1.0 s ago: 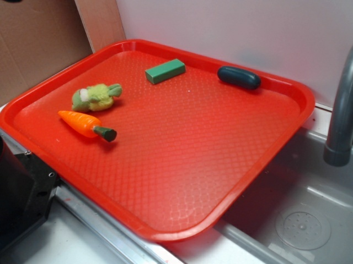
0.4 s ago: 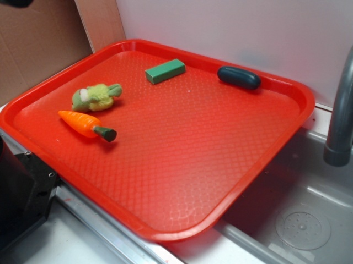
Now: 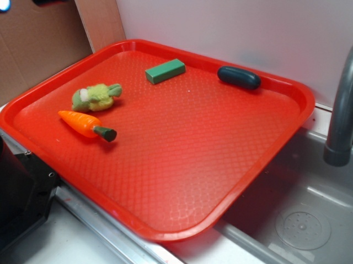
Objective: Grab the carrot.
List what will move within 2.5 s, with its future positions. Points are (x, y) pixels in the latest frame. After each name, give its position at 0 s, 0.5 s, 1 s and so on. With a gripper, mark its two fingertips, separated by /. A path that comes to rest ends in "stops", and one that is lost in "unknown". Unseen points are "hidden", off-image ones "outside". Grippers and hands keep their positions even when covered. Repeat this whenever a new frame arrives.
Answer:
orange toy carrot: (87, 125) (87, 125) (87, 125) (87, 121) (84, 98) (82, 76)
robot's right gripper: (6, 11)/(54, 3) (33, 62)/(81, 42) (51, 108)/(94, 89) (72, 135)/(109, 118) (72, 136)/(101, 123) (72, 93)/(105, 87)

